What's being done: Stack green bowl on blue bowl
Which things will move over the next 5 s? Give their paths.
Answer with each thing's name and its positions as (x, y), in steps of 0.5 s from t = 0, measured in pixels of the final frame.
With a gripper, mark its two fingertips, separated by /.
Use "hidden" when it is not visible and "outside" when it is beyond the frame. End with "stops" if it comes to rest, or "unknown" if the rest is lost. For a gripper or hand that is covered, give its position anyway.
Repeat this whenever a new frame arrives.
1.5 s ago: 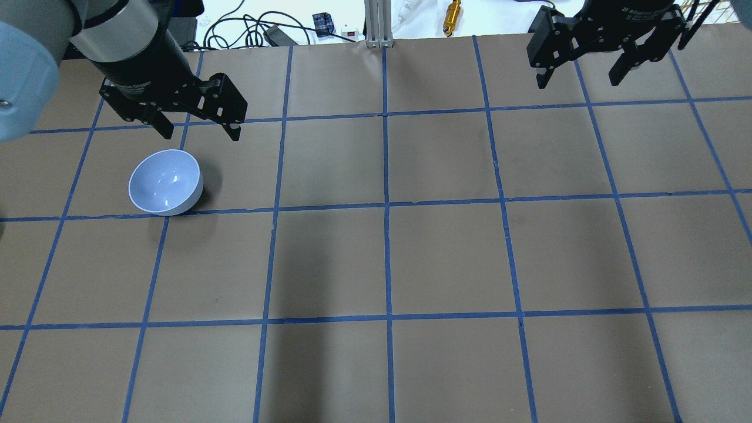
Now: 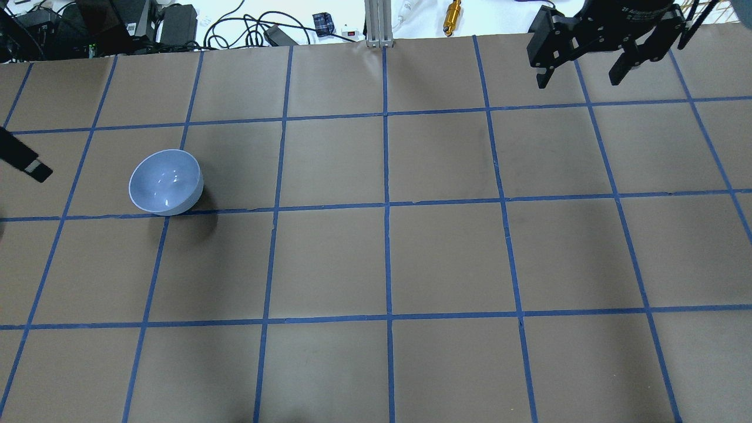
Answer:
robot's left gripper: (10, 155)/(47, 177) outside outside outside outside outside outside outside outside outside (100, 167)/(100, 169)

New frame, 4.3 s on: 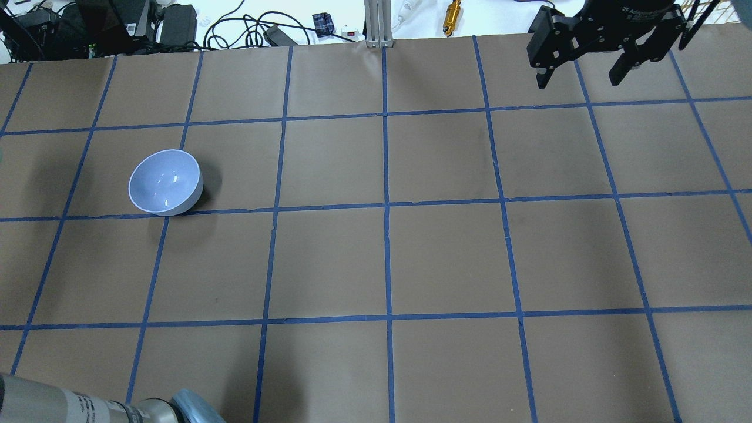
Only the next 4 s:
light green bowl: hidden (83, 130) (134, 130) (152, 150) (157, 167) (161, 179) stops
robot's left gripper: outside (66, 168)/(65, 171) (134, 175)/(134, 177) (148, 192)/(147, 194) (149, 185)/(146, 203) (110, 151)/(106, 190) (78, 119)/(87, 161) (96, 120)/(134, 148) (160, 132)/(214, 141)

